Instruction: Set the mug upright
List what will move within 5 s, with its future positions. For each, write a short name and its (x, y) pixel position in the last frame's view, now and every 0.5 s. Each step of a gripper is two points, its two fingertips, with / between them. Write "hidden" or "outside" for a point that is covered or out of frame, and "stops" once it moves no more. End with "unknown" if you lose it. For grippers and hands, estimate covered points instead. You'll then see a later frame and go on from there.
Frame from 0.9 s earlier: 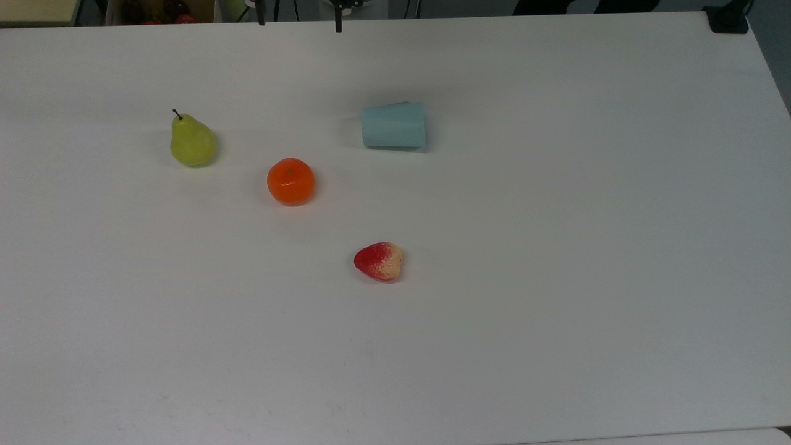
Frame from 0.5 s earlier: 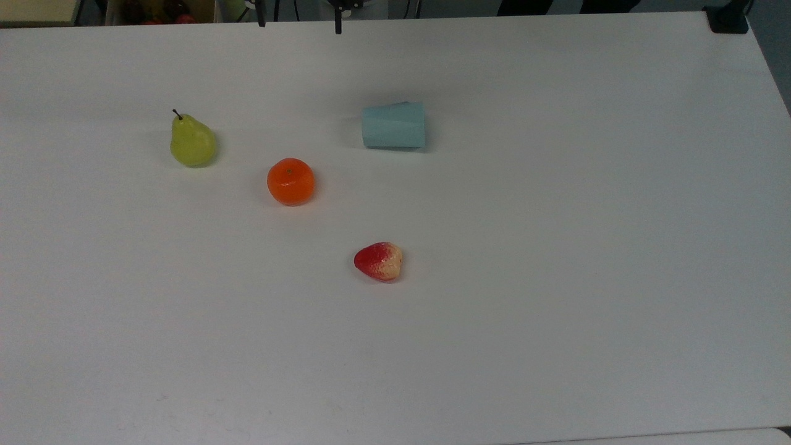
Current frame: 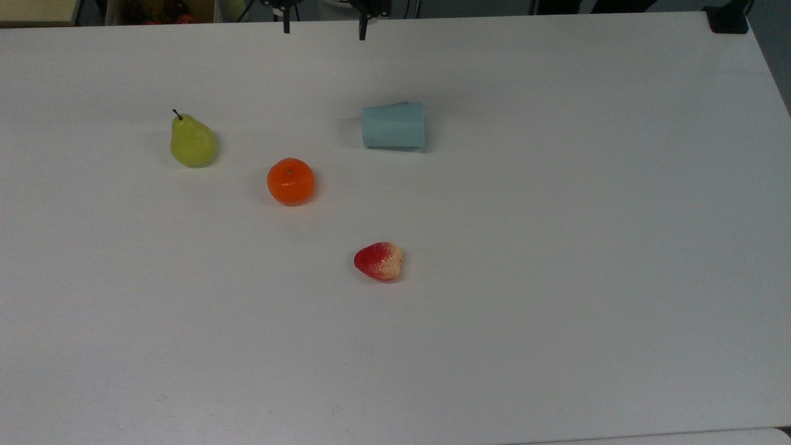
light blue faceted mug: (394, 126) (394, 126) (394, 126) (394, 126) (394, 124) (394, 115) (385, 108) (405, 132) (437, 151) (447, 153) (446, 152)
black two-finger gripper: (287, 32)/(362, 40) (353, 34)/(419, 45) (390, 65)/(441, 80) (405, 83)/(443, 103) (399, 99)/(426, 120) (388, 102)/(403, 114) (372, 100)/(383, 108) (387, 125)/(399, 131) (415, 151)/(428, 155) (413, 162)/(447, 163) (371, 137)/(430, 136)

